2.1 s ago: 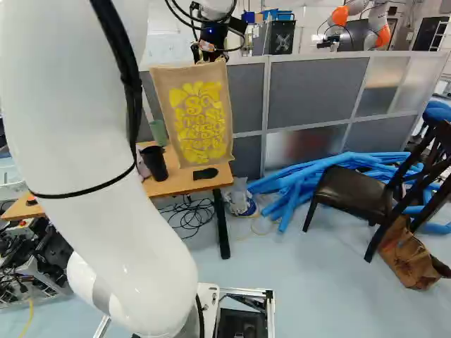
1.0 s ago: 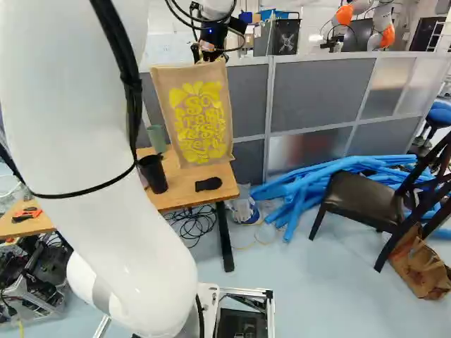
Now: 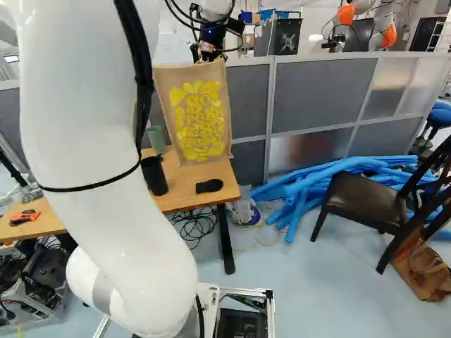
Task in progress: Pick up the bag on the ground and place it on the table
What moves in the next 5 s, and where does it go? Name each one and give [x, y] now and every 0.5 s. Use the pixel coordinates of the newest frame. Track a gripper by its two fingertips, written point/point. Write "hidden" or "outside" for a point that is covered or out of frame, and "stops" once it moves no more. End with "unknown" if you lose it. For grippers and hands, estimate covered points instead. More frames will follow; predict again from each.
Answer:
brown paper bag with yellow print: [195, 113] [197, 117] [199, 123] [200, 130] [201, 135] [201, 141] [199, 143] [197, 146] stops
black gripper with orange fingertips: [206, 70]/[211, 71] [205, 76]/[209, 77] [204, 86]/[209, 87] [203, 95]/[207, 96] [202, 103]/[206, 104] [202, 110]/[206, 111] [200, 113]/[207, 114] [199, 117]/[209, 118] [196, 115]/[211, 117] [193, 113]/[214, 115] [192, 109]/[215, 111]

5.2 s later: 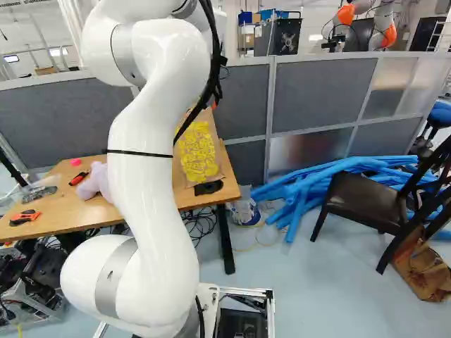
brown paper bag with yellow print: [196, 146] [196, 146] [196, 146] [196, 146] [197, 143] [198, 141] [200, 136] [204, 130] [208, 125] [213, 121] [217, 117]
black gripper with orange fingertips: [191, 106]/[214, 109] [190, 98]/[213, 101] [187, 88]/[211, 92] [186, 82]/[211, 85] stops

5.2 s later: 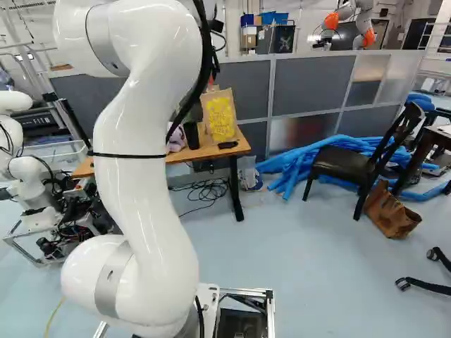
black gripper with orange fingertips: [186, 80]/[211, 84] [186, 81]/[211, 84] [187, 83]/[213, 86] [187, 87]/[216, 90] [191, 95]/[221, 99] [194, 104]/[226, 108] [198, 117]/[231, 121] [199, 129]/[233, 133] [199, 141]/[232, 145] [198, 153]/[231, 156] [198, 161]/[230, 163]

